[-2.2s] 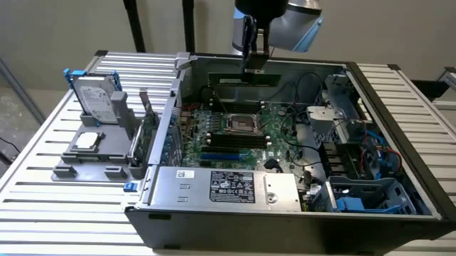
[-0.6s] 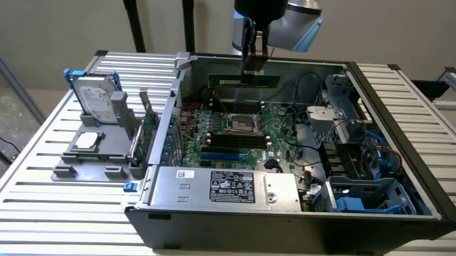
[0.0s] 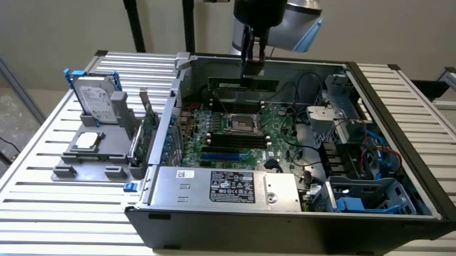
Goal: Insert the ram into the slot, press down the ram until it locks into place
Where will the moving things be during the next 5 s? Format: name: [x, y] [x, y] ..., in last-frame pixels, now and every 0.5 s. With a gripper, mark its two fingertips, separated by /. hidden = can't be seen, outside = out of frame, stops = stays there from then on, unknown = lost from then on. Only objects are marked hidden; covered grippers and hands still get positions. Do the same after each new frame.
green RAM stick: [243, 85] [242, 87] [242, 90] [241, 92] [240, 95] [240, 98] [240, 101] [240, 105] [239, 109] [239, 113] [239, 116]
gripper: [245, 84]/[245, 85] [244, 86]/[244, 87] [244, 88]/[244, 90] [243, 91]/[243, 92] [243, 94]/[243, 95] [242, 97]/[242, 98] [242, 100]/[242, 102] [242, 104]/[242, 105] [241, 107]/[241, 108] [241, 111]/[241, 112] [241, 115]/[241, 116]

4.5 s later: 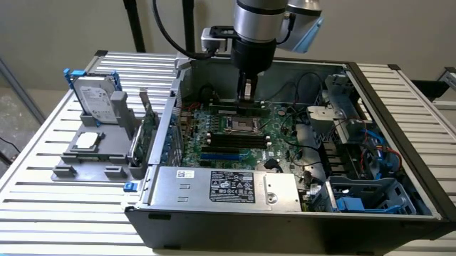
green RAM stick: [239, 113] [239, 116] [239, 119] [239, 122] [239, 127] [239, 130] [239, 132] [239, 135] stops
gripper: [241, 111]/[241, 112] [241, 115]/[241, 116] [241, 118]/[241, 119] [241, 121]/[241, 122] [240, 125]/[240, 126] [240, 129]/[240, 130] [240, 130]/[240, 132] [240, 133]/[240, 134] [241, 135]/[241, 136] stops

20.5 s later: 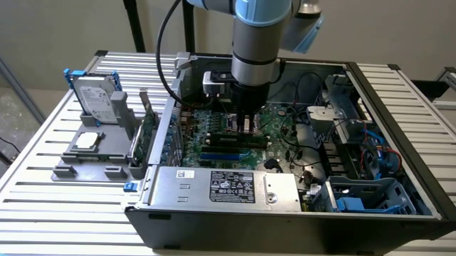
gripper: [241, 140]/[241, 141] [242, 140]/[242, 142] [242, 138]/[242, 142] [242, 133]/[242, 137] [242, 133]/[242, 133] stops

